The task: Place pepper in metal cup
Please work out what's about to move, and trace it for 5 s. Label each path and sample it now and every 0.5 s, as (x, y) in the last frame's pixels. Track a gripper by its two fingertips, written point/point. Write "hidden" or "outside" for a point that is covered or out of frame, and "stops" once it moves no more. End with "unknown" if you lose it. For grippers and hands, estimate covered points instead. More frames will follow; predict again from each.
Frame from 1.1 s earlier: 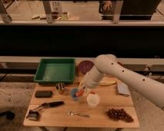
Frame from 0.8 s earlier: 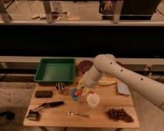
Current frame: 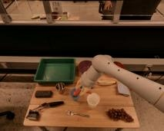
red pepper: (77, 92) (75, 91) (69, 88) (67, 85) (64, 83) (60, 83) (57, 84) (54, 84) (54, 84) (54, 85) (54, 86)
robot's right gripper: (78, 91)/(77, 90) (76, 90)/(75, 89) (71, 86)/(70, 85) (68, 84)/(67, 83) (64, 82)/(63, 81) (59, 82)/(58, 81) (55, 83)/(54, 82) (54, 83)/(53, 82) (54, 83)/(53, 82) (54, 84)/(54, 83) (55, 87)/(53, 83)

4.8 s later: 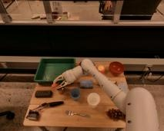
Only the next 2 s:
robot's right gripper: (54, 85)/(54, 84) (56, 90)/(51, 81) (59, 92)/(51, 77) (60, 92)/(52, 77) (62, 90)/(53, 74)

